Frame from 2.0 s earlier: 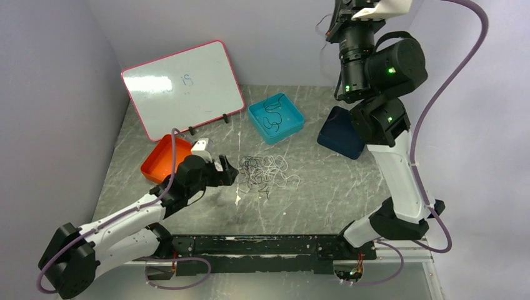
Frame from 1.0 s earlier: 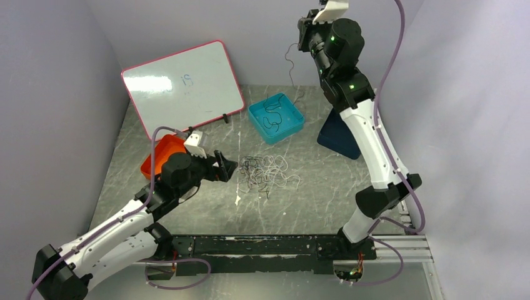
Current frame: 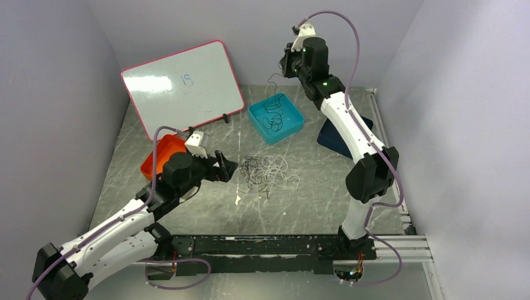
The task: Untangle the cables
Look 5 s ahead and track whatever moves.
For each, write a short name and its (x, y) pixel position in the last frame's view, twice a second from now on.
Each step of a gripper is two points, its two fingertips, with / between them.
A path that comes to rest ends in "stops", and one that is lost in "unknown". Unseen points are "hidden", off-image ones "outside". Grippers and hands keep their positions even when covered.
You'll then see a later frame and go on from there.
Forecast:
thin black cable: (274, 102) (272, 119) (275, 123) stops
robot's left gripper: (217, 158)/(237, 162) (218, 159)/(237, 164) (220, 161)/(239, 165) (220, 162)/(239, 166) (222, 160)/(241, 164) (229, 161)/(244, 165) (244, 157)/(253, 159) (250, 160)/(251, 160) (248, 144)/(249, 144) (246, 144)/(246, 144) (249, 149)/(249, 150)
robot's right gripper: (282, 62)/(282, 62) (277, 100)/(277, 100) (280, 119)/(280, 119) (277, 115)/(284, 114) (283, 110)/(294, 109) (279, 147)/(289, 145) (282, 150)/(291, 149) (282, 150)/(291, 149) (277, 152)/(285, 150) (266, 150)/(273, 140) (255, 151)/(260, 140)

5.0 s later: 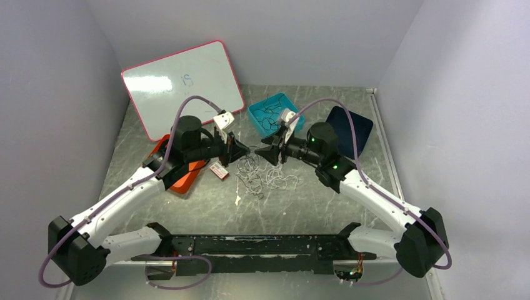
thin black cable: (252, 163) (252, 163) (256, 146) (254, 135) (254, 125) (262, 108) (272, 91) (275, 85) (273, 89) (276, 88) (290, 79)
thin dark cable: (255, 179) (255, 179) (257, 172) (253, 172) stops
white cable: (267, 175) (267, 175) (269, 167) (259, 168) (258, 165) (261, 166) (264, 163) (268, 163) (268, 164) (264, 167) (262, 172)
robot's left gripper: (249, 150)/(249, 150) (249, 151)/(249, 152) (242, 143)/(253, 159) (251, 133)/(264, 149) (257, 136)/(266, 144) (259, 159)/(266, 166) (258, 176)/(264, 181) (256, 174)/(264, 182) (252, 149)/(264, 160) (268, 146)/(275, 153) (269, 161)/(269, 161)
robot's right gripper: (255, 150)/(260, 141) (257, 146)/(257, 146) (258, 125)/(258, 125) (254, 114)/(254, 114) (250, 99)/(250, 99) (268, 69)/(268, 69) (293, 42)/(293, 42) (299, 36)/(299, 36) (292, 45)/(292, 45) (294, 46)/(294, 46) (297, 44)/(297, 44)

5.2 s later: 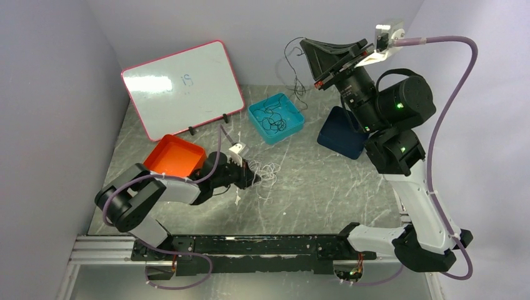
thin black cable: (296, 75) (285, 78) (279, 99) (273, 112) (267, 122) (261, 133) (257, 133) (257, 135) (255, 135) (237, 131) (208, 136)
robot's left gripper: (261, 178)/(261, 178) (256, 166)/(263, 171) (237, 147)/(253, 161) (234, 127)/(252, 144) (238, 114)/(255, 136) (244, 115)/(260, 138) (257, 121)/(268, 145) (263, 124)/(269, 136) (262, 126)/(262, 126) (247, 127)/(247, 127) (216, 128)/(217, 129)
robot's right gripper: (304, 39)/(304, 39) (306, 48)/(306, 48) (294, 73)/(294, 73) (279, 87)/(279, 87) (265, 101)/(265, 101) (261, 108)/(261, 108) (260, 103)/(260, 103) (258, 104)/(258, 104) (258, 108)/(258, 108) (261, 109)/(264, 105) (260, 113)/(265, 108)

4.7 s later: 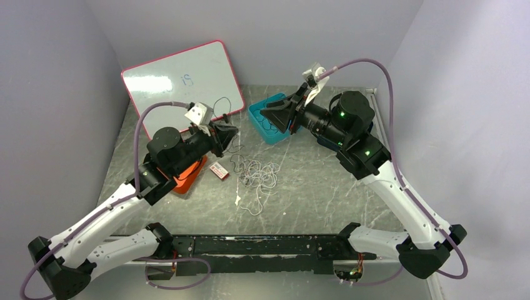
thin black cable: (229, 129) (194, 143) (177, 158) (175, 167) stops
thin dark cable: (245, 170) (245, 170) (245, 170) (245, 170) (245, 170) (245, 170) (245, 170) (245, 166) (245, 156) (244, 146) (236, 137)
robot's left gripper: (237, 128)/(238, 128) (199, 133)/(200, 133) (173, 140)/(174, 140) (177, 150)/(178, 150) (171, 153)/(185, 148) (176, 143)/(194, 140) (177, 147)/(195, 144) (179, 150)/(196, 148) (180, 151)/(197, 149) (189, 147)/(206, 147) (202, 132)/(216, 139)
robot's right gripper: (261, 109)/(266, 104) (260, 117)/(265, 112) (259, 121)/(264, 116) (260, 125)/(265, 121) (261, 128)/(266, 123) (262, 137)/(268, 134) (243, 152)/(249, 149) (237, 159)/(244, 154) (239, 155)/(239, 155) (240, 133)/(240, 133) (241, 124)/(241, 124)

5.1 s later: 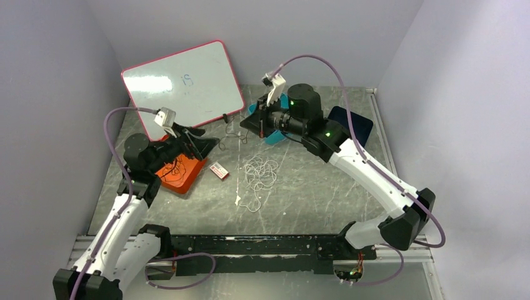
thin dark cable: (234, 136) (239, 125) (243, 125) (255, 124) (287, 118) (290, 106) (286, 90) (282, 80) (275, 88) (269, 97) (269, 98)
robot's left gripper: (205, 131)/(219, 139) (228, 131)/(239, 143) (242, 138)/(249, 147) (236, 140)/(236, 140) (198, 135)/(199, 135) (190, 140)/(203, 139) (205, 143)/(225, 147) (204, 147)/(224, 152) stops
robot's right gripper: (241, 123)/(241, 123) (245, 114)/(245, 114) (246, 110)/(246, 110) (260, 105)/(260, 105) (287, 106)/(287, 106) (292, 100)/(292, 100) (286, 76)/(286, 76) (287, 67)/(287, 67) (279, 73)/(279, 73) (275, 93)/(275, 93) (274, 82)/(274, 82)

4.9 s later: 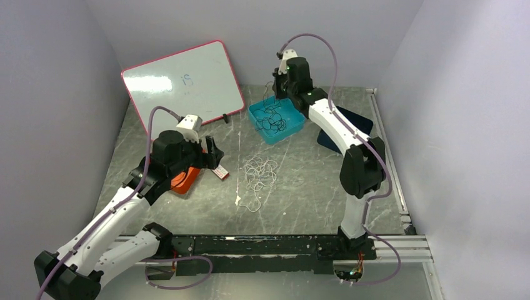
thin dark cable: (268, 101) (273, 85) (271, 111) (270, 115) stops
robot's left gripper: (203, 148)/(223, 153) (204, 149)/(224, 153) (204, 149)/(224, 153) (204, 149)/(224, 153) (206, 150)/(225, 154) (215, 151)/(232, 155) (220, 151)/(237, 155) (220, 152)/(237, 155) (221, 152)/(237, 155) (221, 152)/(237, 155) (219, 133)/(236, 141)
robot's right gripper: (274, 87)/(274, 87) (276, 71)/(276, 71) (275, 98)/(275, 98) (272, 105)/(277, 104) (274, 100)/(280, 98) (260, 147)/(266, 146) (264, 159)/(270, 158) (262, 158)/(269, 158) (263, 157)/(266, 157) (260, 149)/(260, 149) (254, 115)/(254, 115)

